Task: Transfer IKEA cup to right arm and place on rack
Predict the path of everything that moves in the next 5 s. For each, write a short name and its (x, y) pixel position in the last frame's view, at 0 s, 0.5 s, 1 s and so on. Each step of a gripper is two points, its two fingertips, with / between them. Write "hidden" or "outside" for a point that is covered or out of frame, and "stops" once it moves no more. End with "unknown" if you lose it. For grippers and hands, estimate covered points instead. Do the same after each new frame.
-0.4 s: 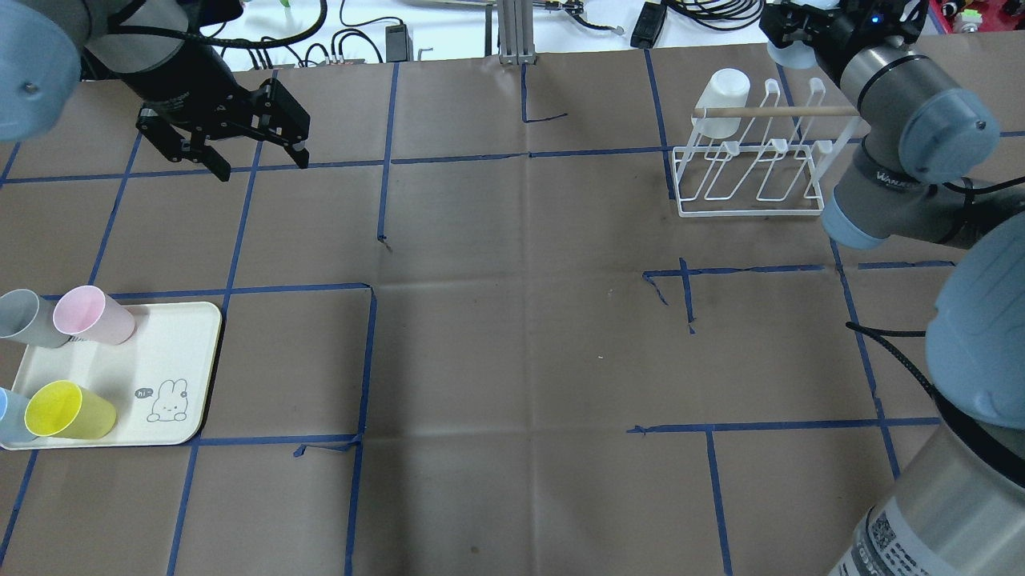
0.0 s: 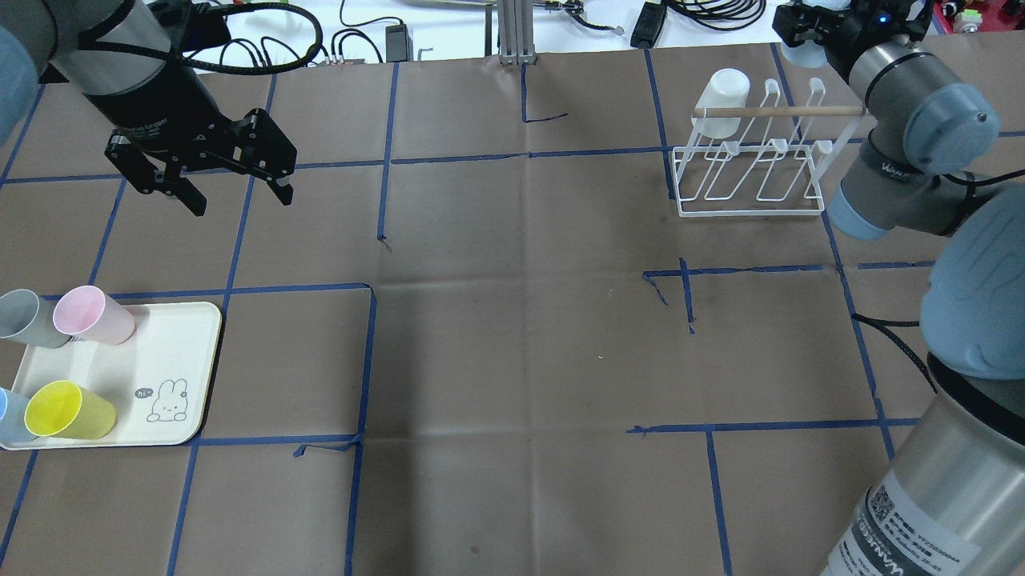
light blue cup: (809, 35) (813, 45) (817, 55) (817, 68) (809, 87) (802, 104) stops
robot's left gripper: (208, 209)/(287, 198) (212, 203)/(293, 196) (226, 185)/(304, 178) stops
robot's right gripper: outside (796, 3)/outside (799, 18)/(838, 13) (802, 36)/(841, 32) (803, 38)/(845, 35) (800, 37)/(859, 32) outside (821, 0)/(888, 1) (776, 64)/(849, 62) (728, 166)/(803, 161) (752, 240)/(839, 235)

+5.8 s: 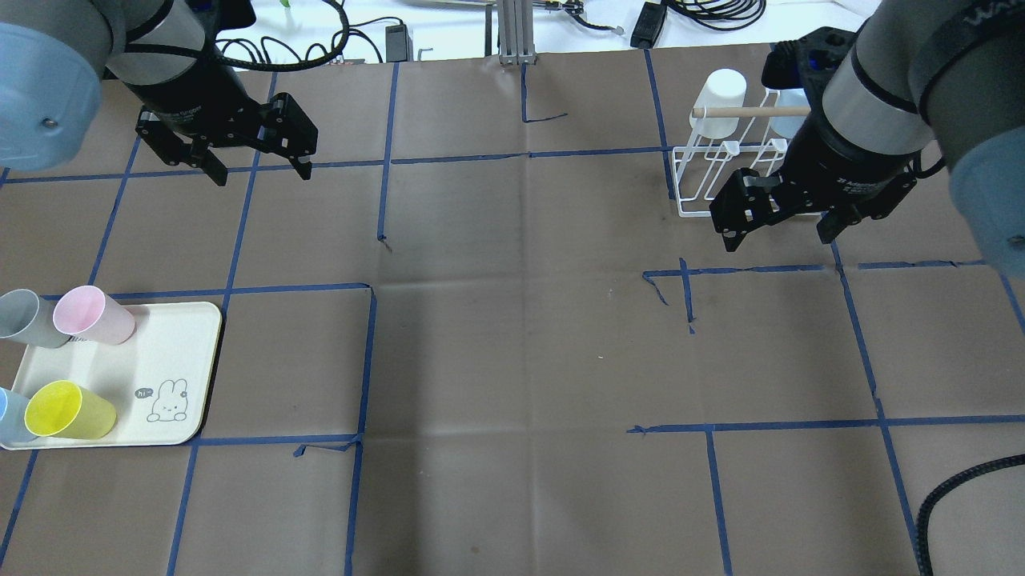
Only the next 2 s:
robot's right gripper: (730, 244)/(817, 237) (722, 238)/(807, 230) (721, 233)/(805, 225) stops

